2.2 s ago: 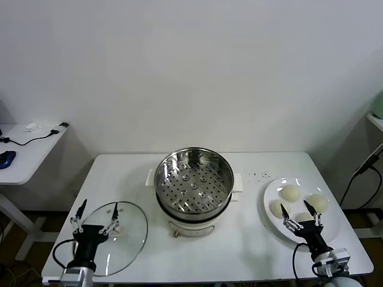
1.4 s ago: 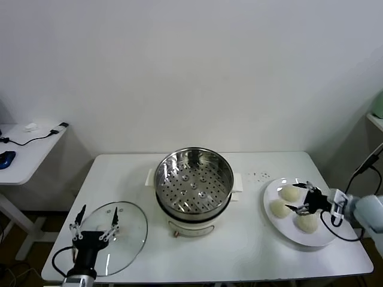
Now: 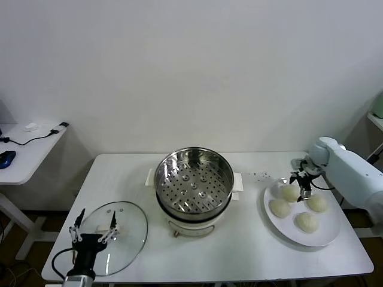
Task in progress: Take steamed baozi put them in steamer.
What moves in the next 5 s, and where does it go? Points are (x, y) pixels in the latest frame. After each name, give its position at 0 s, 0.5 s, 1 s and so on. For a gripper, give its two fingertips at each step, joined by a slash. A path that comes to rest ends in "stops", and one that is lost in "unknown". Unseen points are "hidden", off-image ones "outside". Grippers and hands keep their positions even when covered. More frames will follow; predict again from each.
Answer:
white baozi: (290, 193) (289, 193) (288, 193) (254, 173) (220, 154) (203, 153) (196, 165) (193, 169) stops
robot's left gripper: (83, 207)/(113, 210) (82, 209)/(112, 211) (82, 211)/(112, 213) (82, 213)/(112, 216) (82, 214)/(112, 216) (82, 215)/(112, 218) (82, 216)/(112, 219) (83, 218)/(113, 221) (82, 217)/(113, 220) (83, 216)/(113, 220) (81, 219)/(111, 222)
robot's right gripper: (291, 185)/(298, 203) (290, 189)/(295, 202) (289, 188)/(294, 200) (264, 153)/(274, 163) (212, 140)/(227, 143) (190, 161)/(205, 160) (187, 169)/(202, 169) (184, 166)/(206, 166) (207, 140)/(227, 151) (268, 159)/(277, 180) (283, 194)/(289, 214)

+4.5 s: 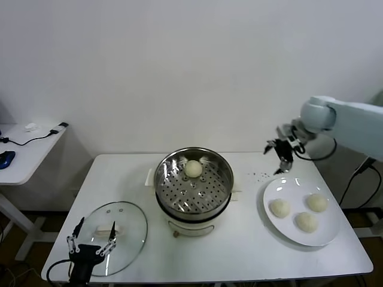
white baozi: (280, 208) (280, 208) (279, 208) (279, 207) (275, 193) (253, 160) (217, 147) (198, 166) (179, 184) (175, 188) (175, 188)
robot's right gripper: (268, 159)/(277, 180) (283, 194)/(289, 214) (282, 199)/(286, 219) (278, 203)/(282, 218) (279, 196)/(281, 209) (255, 149)/(257, 161) (204, 142)/(205, 155) (178, 171)/(180, 185) (177, 182)/(178, 198) (179, 172)/(182, 192) (223, 158)/(229, 178)

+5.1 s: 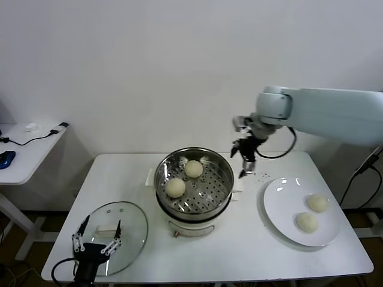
white baozi: (307, 222) (307, 222) (307, 222) (307, 222) (306, 220) (296, 211) (252, 185) (209, 160) (199, 188) (197, 202) (196, 203)
robot's left gripper: (88, 214)/(119, 218) (85, 215)/(116, 219) (83, 219)/(114, 223) (84, 220)/(115, 224) (84, 220)/(115, 224) (85, 220)/(115, 225) (86, 220)/(116, 225) (88, 219)/(118, 223) (86, 221)/(116, 225) (85, 223)/(114, 226) (84, 224)/(114, 227)
robot's right gripper: (235, 159)/(242, 181) (285, 187)/(293, 209) (307, 208)/(316, 231) (306, 213)/(315, 235) (304, 216)/(311, 232) (298, 205)/(305, 219) (256, 151)/(270, 160) (202, 159)/(218, 160) (192, 192)/(208, 190) (188, 207)/(206, 204) (187, 199)/(211, 197)

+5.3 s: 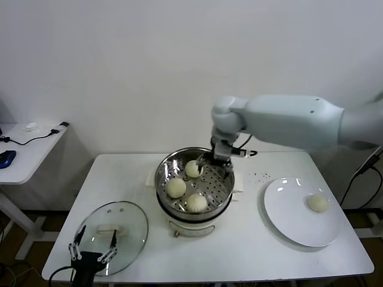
white baozi: (318, 203) (318, 203) (318, 203) (318, 203) (317, 203) (317, 201) (290, 179) (253, 151) (216, 159) (212, 176) (212, 183)
robot's left gripper: (85, 224)/(115, 227) (87, 224)/(116, 228) (87, 228)/(116, 232) (87, 229)/(116, 233) (87, 230)/(116, 234) (87, 231)/(116, 235) (90, 227)/(119, 231) (96, 222)/(125, 226) stops
robot's right gripper: (201, 175)/(224, 181) (263, 154)/(276, 173) (305, 182)/(314, 202) (320, 189)/(327, 210) (316, 195)/(323, 215) (316, 198)/(321, 212) (306, 181)/(309, 194) (256, 148)/(258, 161) (217, 154)/(219, 167) (214, 172)/(216, 186) (214, 177)/(217, 194)

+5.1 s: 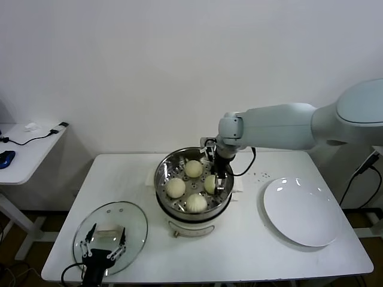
glass lid with white handle: (110, 239) (110, 239) (110, 239) (110, 239) (110, 239) (110, 239) (110, 239) (110, 237) (110, 236) (99, 230) (84, 207)
robot's left gripper: (95, 222)/(124, 226) (95, 220)/(124, 224) (90, 218)/(119, 221) (86, 218)/(116, 222) (85, 214)/(108, 226) (103, 220)/(110, 237) (102, 214)/(106, 230) (104, 207)/(109, 221) (107, 208)/(110, 215) (99, 206)/(100, 208) (80, 182)/(81, 184)
robot's right gripper: (214, 175)/(217, 195) (220, 162)/(222, 182) (226, 146)/(223, 167) (237, 140)/(224, 156) (264, 155)/(246, 164) (293, 174)/(273, 179) (299, 184)/(278, 188) (299, 189)/(278, 193) (298, 191)/(277, 196) (300, 190)/(279, 195) (300, 186)/(279, 191)

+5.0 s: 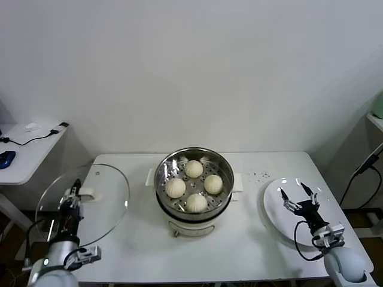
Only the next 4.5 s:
glass lid with white handle: (83, 206) (111, 179) (154, 170) (172, 172) (182, 176) (192, 180) stops
robot's left gripper: (80, 180)/(81, 182) (101, 152)/(101, 154) (147, 140)/(147, 142) (185, 145)/(185, 146) (192, 151)/(192, 152) (192, 154)/(193, 156) (192, 155)/(193, 157) (192, 156)/(192, 157) (192, 153)/(192, 164) (186, 152)/(188, 171)
robot's right gripper: (300, 185)/(279, 190) (297, 179)/(276, 185) (302, 178)/(281, 183) (307, 179)/(286, 184) (309, 180)/(288, 184) stops

